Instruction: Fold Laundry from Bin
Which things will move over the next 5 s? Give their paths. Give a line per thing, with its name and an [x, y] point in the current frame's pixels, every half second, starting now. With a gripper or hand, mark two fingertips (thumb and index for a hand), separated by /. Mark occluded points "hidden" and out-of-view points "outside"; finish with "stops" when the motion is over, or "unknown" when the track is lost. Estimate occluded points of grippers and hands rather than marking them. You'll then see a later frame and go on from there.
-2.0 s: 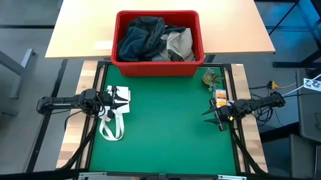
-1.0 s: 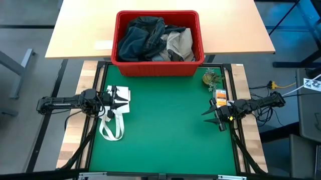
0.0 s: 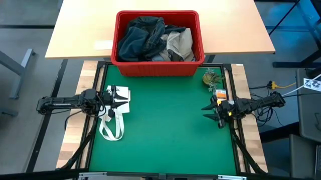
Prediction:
right gripper: [203, 115]/[201, 109] [205, 112]/[203, 104] [207, 108]/[205, 99] [204, 103]/[204, 92] [189, 88]/[196, 78] [176, 67]/[184, 59] [169, 53]/[177, 47] [169, 52]/[177, 48] [170, 52]/[175, 49] [170, 44]/[172, 42] [177, 24]/[179, 22]
operator's hand: outside outside outside outside outside outside [202, 163]/[222, 155] [203, 157]/[220, 148] [205, 155]/[219, 146] [209, 160]/[218, 152] [215, 166]/[222, 157]

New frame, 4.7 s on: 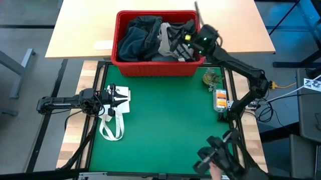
beige shorts: [176, 42] [178, 44] [182, 46] [185, 82] [184, 118] [169, 122] [171, 111] [175, 123] [176, 131] stops
left gripper: [128, 100]/[128, 97] [126, 97]/[126, 94] [123, 95]/[123, 92] [123, 95]/[123, 90] [124, 96]/[124, 90] [128, 102]/[129, 95] [132, 106]/[133, 100] [134, 106]/[135, 100] [140, 109]/[140, 103] [149, 114]/[149, 107] [153, 117]/[153, 112]
right gripper: [170, 39]/[171, 37] [183, 13]/[184, 11] [196, 11]/[197, 9] [202, 43]/[202, 41] [202, 77]/[201, 75] [186, 87]/[185, 85] [185, 87]/[184, 85] [190, 95]/[189, 93] [193, 99]/[192, 97] stops
operator's hand: [211, 163]/[218, 156] [219, 169]/[225, 157] outside outside outside outside outside outside outside outside outside

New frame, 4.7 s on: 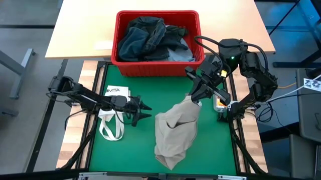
beige shorts: [176, 131] [176, 130] [176, 130] [173, 127] [166, 121] [159, 116] [155, 110] [152, 107] stops
left gripper: [152, 116]/[152, 109] [154, 117]/[154, 113] [156, 119]/[156, 116] [152, 116]/[152, 115] [139, 107]/[139, 106] [128, 98]/[128, 96] [124, 90]/[124, 89] [122, 87]/[122, 86] [122, 88]/[122, 85] [123, 90]/[123, 83] [131, 92]/[130, 84]
right gripper: [193, 100]/[192, 98] [191, 98]/[190, 96] [190, 97]/[189, 95] [188, 95]/[187, 93] [186, 92]/[185, 90] [182, 88]/[182, 86] [178, 83]/[177, 81] [176, 82]/[176, 80] [177, 82]/[176, 78] [179, 83]/[177, 77] [183, 84]/[182, 77]

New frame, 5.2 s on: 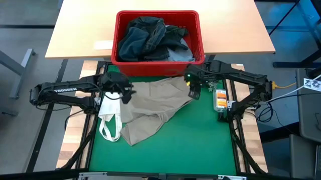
beige shorts: [152, 106] [152, 106] [152, 106] [152, 106] [152, 106] [152, 106] [152, 108] [153, 109] [156, 102] [154, 98] [151, 98]
left gripper: [136, 93]/[133, 85] [132, 128]/[132, 120] [126, 139]/[129, 132] [126, 139]/[130, 132] [126, 139]/[129, 134] [127, 139]/[129, 136] [129, 139]/[130, 138] [129, 133]/[130, 132] [128, 113]/[128, 111] [125, 94]/[124, 92] [124, 87]/[124, 86]
right gripper: [185, 85]/[184, 77] [182, 96]/[182, 87] [182, 107]/[181, 98] [183, 112]/[181, 104] [183, 112]/[182, 105] [185, 111]/[184, 107] [197, 110]/[196, 105] [198, 108]/[198, 102] [194, 104]/[194, 97] [187, 105]/[188, 98] [179, 108]/[180, 101]

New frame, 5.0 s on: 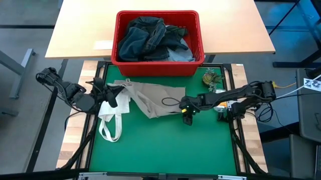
beige shorts: [151, 98] [147, 98] [145, 98] [148, 96] [150, 94] [149, 92] [148, 90] [147, 94] [152, 96] [152, 97] [153, 98]
right gripper: [179, 108]/[180, 101] [175, 112]/[175, 105] [171, 111]/[171, 109] [174, 101]/[174, 99] [176, 91]/[176, 90] [175, 87]/[175, 86] [175, 83]/[175, 81] [176, 87]/[176, 85] [181, 85]/[181, 83] [180, 86]/[180, 84] [183, 88]/[184, 81]

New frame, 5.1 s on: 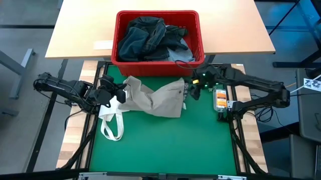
beige shorts: [153, 98] [154, 99] [154, 100] [154, 100] [154, 100] [155, 100] [157, 104] [161, 112] [169, 123] [174, 130] [176, 134]
left gripper: [127, 85]/[126, 84] [127, 85]/[126, 84] [127, 85]/[126, 84] [127, 85]/[126, 84] [127, 85]/[126, 84] [127, 87]/[127, 85] [128, 95]/[128, 94] [126, 116]/[126, 114] [129, 138]/[130, 137] [133, 153]/[134, 151] [133, 159]/[137, 154]
right gripper: [185, 88]/[185, 80] [187, 107]/[187, 99] [185, 120]/[185, 112] [181, 123]/[182, 115] [178, 123]/[179, 116] [177, 120]/[177, 118] [181, 119]/[181, 118] [199, 119]/[199, 118] [212, 136]/[212, 135] [217, 146]/[217, 144] [218, 151]/[217, 145]

